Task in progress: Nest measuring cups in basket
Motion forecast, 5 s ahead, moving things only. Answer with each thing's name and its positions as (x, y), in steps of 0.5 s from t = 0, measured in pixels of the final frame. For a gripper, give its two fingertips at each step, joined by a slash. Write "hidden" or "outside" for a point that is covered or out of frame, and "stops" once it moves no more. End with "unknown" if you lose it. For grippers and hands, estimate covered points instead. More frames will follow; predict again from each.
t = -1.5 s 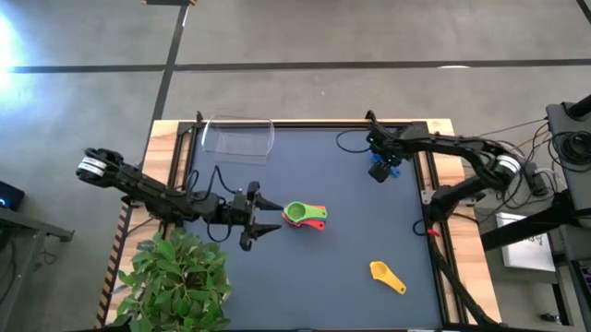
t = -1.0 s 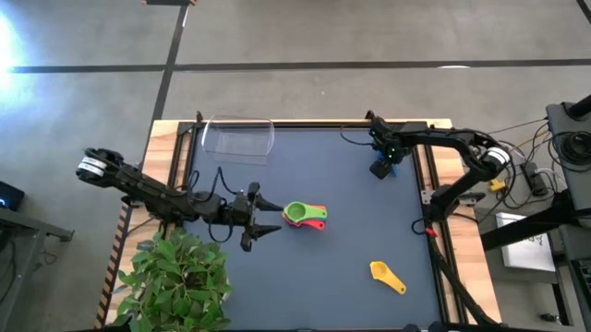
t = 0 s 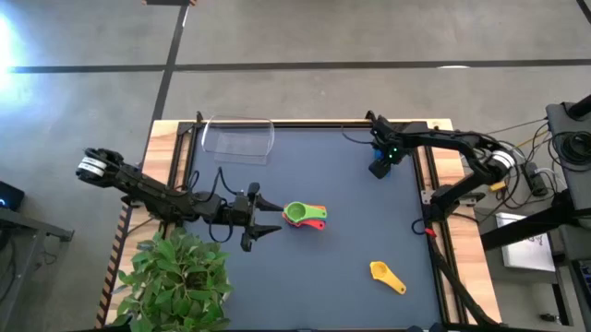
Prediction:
blue measuring cup: (384, 158) (381, 159) (379, 161) (372, 162) (360, 167) (334, 186) (308, 205) (303, 212) stops
robot's left gripper: (284, 211)/(282, 227) (284, 211)/(282, 227) (284, 211)/(282, 227) (284, 211)/(282, 227) (284, 210)/(282, 226) (281, 208)/(280, 224) (268, 206)/(266, 222) stops
robot's right gripper: (382, 165)/(389, 158) (380, 166)/(389, 158) (379, 167)/(386, 161) (377, 166)/(382, 161) (362, 180)/(366, 173) (334, 199)/(336, 191) (315, 216)/(316, 206) (311, 219)/(313, 209) (311, 217)/(312, 204) (310, 223)/(313, 202) (309, 227)/(312, 206)

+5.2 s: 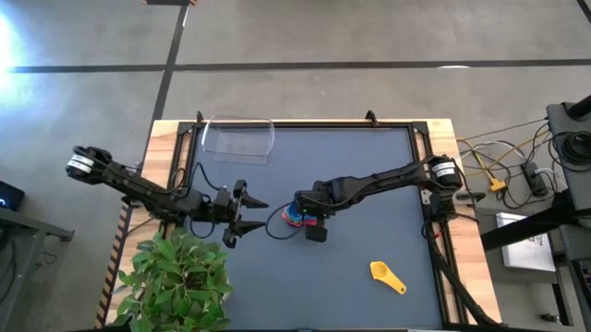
blue measuring cup: (301, 213) (302, 215) (302, 216) (300, 217) (297, 217) (296, 217) (294, 216) (293, 216) (292, 216) (292, 212) (294, 200)
orange measuring cup: (301, 214) (302, 217) (301, 219) (300, 219) (298, 219) (296, 219) (294, 219) (292, 219) (291, 219) (292, 215) (293, 204)
red measuring cup: (300, 219) (301, 220) (301, 222) (300, 222) (299, 223) (297, 223) (294, 222) (292, 222) (291, 222) (291, 217) (293, 207)
robot's right gripper: (309, 227)/(312, 206) (309, 229)/(312, 208) (310, 227)/(312, 205) (311, 224)/(308, 202) (309, 222)/(306, 201) (309, 226)/(306, 206) (307, 235)/(307, 215) (301, 231)/(304, 209) (302, 230)/(304, 209) (303, 222)/(303, 213) (304, 215)/(305, 208)

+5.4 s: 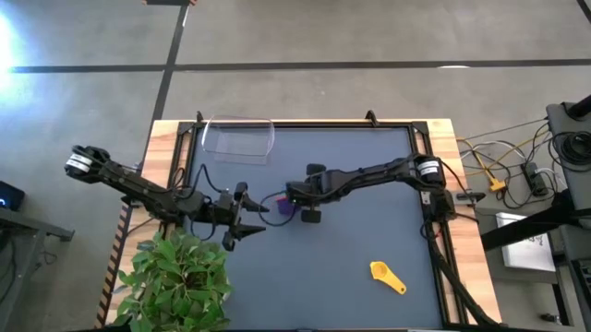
blue measuring cup: (295, 191) (303, 176) (311, 161) (314, 164) (316, 172) stops
green measuring cup: hidden hidden (312, 160) (314, 166) (316, 173) stops
orange measuring cup: (295, 196) (302, 180) (310, 165) (313, 167) (315, 174) stops
red measuring cup: (294, 198) (302, 183) (310, 168) (313, 169) (315, 176) stops
purple measuring cup: (291, 205) (300, 189) (309, 173) (312, 172) (314, 177) stops
robot's right gripper: (307, 193)/(308, 190) (309, 182)/(310, 180) (324, 158)/(324, 157) (327, 167)/(328, 162) (331, 184)/(332, 174) (331, 195)/(334, 180) (343, 215)/(349, 199) (378, 262)/(385, 249) (392, 281)/(400, 268) (388, 288)/(395, 275) (390, 285)/(393, 279)

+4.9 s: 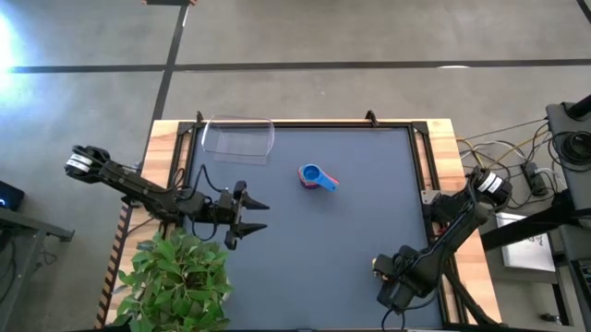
yellow measuring cup: (387, 272) (379, 264) (362, 241) (335, 197) (324, 172) (320, 167) (319, 171) stops
robot's right gripper: (389, 287)/(393, 278) (392, 276)/(392, 276) (374, 253)/(374, 253) (344, 193)/(344, 193) (332, 170)/(332, 170) (326, 169)/(326, 169) (325, 171)/(325, 171) (324, 176)/(325, 172) (322, 184)/(325, 174) (325, 175)/(330, 162) (324, 181)/(331, 163)

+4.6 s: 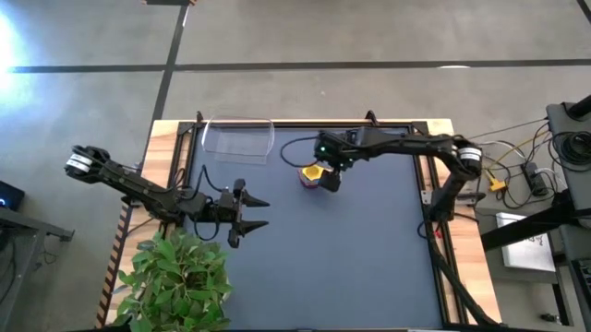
robot's right gripper: (325, 176)/(331, 162) (324, 180)/(331, 163) (323, 181)/(330, 165) (322, 187)/(329, 171) (324, 185)/(330, 169) (322, 180)/(327, 163) (323, 180)/(329, 164) (325, 186)/(332, 171) (321, 191)/(328, 175) stops

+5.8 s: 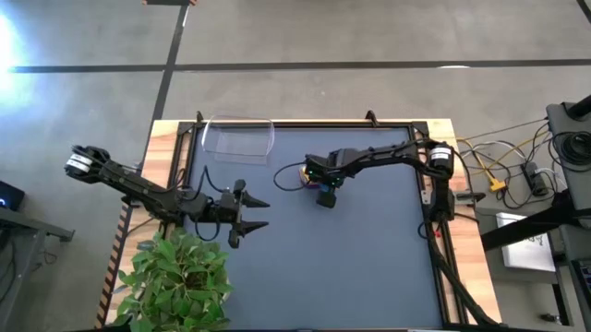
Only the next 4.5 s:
blue measuring cup: (317, 178) (316, 177) (316, 176) (314, 175) (300, 155) (284, 130) (264, 126) (257, 125) (259, 129) (257, 131)
yellow measuring cup: (319, 174) (317, 173) (317, 173) (314, 173) (300, 152) (284, 127) (263, 123) (256, 122) (257, 126) (255, 129)
green measuring cup: (317, 177) (317, 177) (316, 176) (314, 176) (299, 156) (282, 131) (263, 128) (257, 127) (259, 131) (257, 133)
orange measuring cup: (318, 177) (317, 177) (316, 177) (314, 177) (299, 157) (281, 132) (263, 129) (258, 128) (260, 133) (258, 136)
red measuring cup: (317, 178) (317, 178) (316, 178) (314, 178) (298, 158) (280, 134) (263, 130) (258, 130) (260, 134) (258, 138)
purple measuring cup: (314, 180) (314, 180) (314, 180) (312, 181) (296, 161) (278, 136) (261, 133) (258, 133) (260, 139) (257, 145)
robot's left gripper: (270, 206)/(269, 222) (270, 206)/(269, 222) (270, 206)/(269, 222) (270, 206)/(269, 222) (270, 206)/(270, 222) (261, 195)/(261, 212) (250, 188)/(251, 204) (231, 175)/(232, 190) (232, 175)/(234, 190) (235, 178)/(237, 192)
robot's right gripper: (324, 195)/(330, 177) (325, 190)/(329, 175) (328, 186)/(329, 180) (327, 186)/(328, 180) (308, 173)/(309, 166) (293, 141)/(295, 135) (270, 133)/(272, 126) (267, 126)/(269, 120) (270, 135)/(271, 129) (269, 135)/(270, 131)

